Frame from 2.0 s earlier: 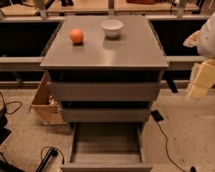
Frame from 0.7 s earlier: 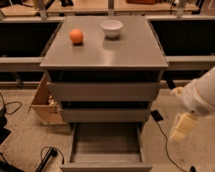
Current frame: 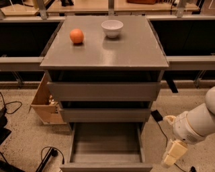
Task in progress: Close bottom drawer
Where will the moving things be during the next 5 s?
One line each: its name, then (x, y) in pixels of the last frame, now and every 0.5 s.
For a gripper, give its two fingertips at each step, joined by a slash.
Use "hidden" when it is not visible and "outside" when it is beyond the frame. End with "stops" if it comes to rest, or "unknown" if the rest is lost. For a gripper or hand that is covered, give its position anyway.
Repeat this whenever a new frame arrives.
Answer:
robot gripper with yellow fingers: (164, 119)/(164, 166) (161, 126)/(160, 169) (158, 132)/(156, 170) (155, 139)/(153, 171) (152, 145)/(149, 171) (147, 158)/(144, 171) (141, 171)/(140, 171) (139, 171)/(138, 171) (136, 171)/(136, 171) (134, 171)/(134, 171) (127, 171)/(127, 171)

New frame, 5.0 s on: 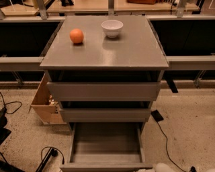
grey drawer: (106, 148) (106, 145) (106, 140) (106, 137) (106, 134) (106, 133) (106, 131) (106, 131) (106, 131) (106, 130) (106, 128)
robot gripper with yellow fingers: (127, 171)/(127, 171) (121, 169)/(121, 169) (119, 159)/(119, 161) (120, 153)/(120, 155) (121, 150)/(121, 152) (122, 146)/(122, 148) (122, 144)/(122, 145) (124, 143)/(124, 145) (125, 143)/(125, 144) (126, 141)/(124, 147) (130, 135)/(123, 155)

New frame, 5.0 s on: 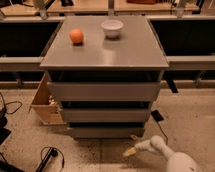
robot gripper with yellow fingers: (130, 135)/(123, 155) (130, 135)/(123, 153) (127, 138)/(124, 149) (122, 137)/(121, 141) (120, 136)/(121, 137) (123, 135)/(123, 137) (129, 133)/(129, 135) (146, 128)/(147, 130) (153, 125)/(154, 126) (160, 122)/(161, 124) (167, 122)/(167, 124)

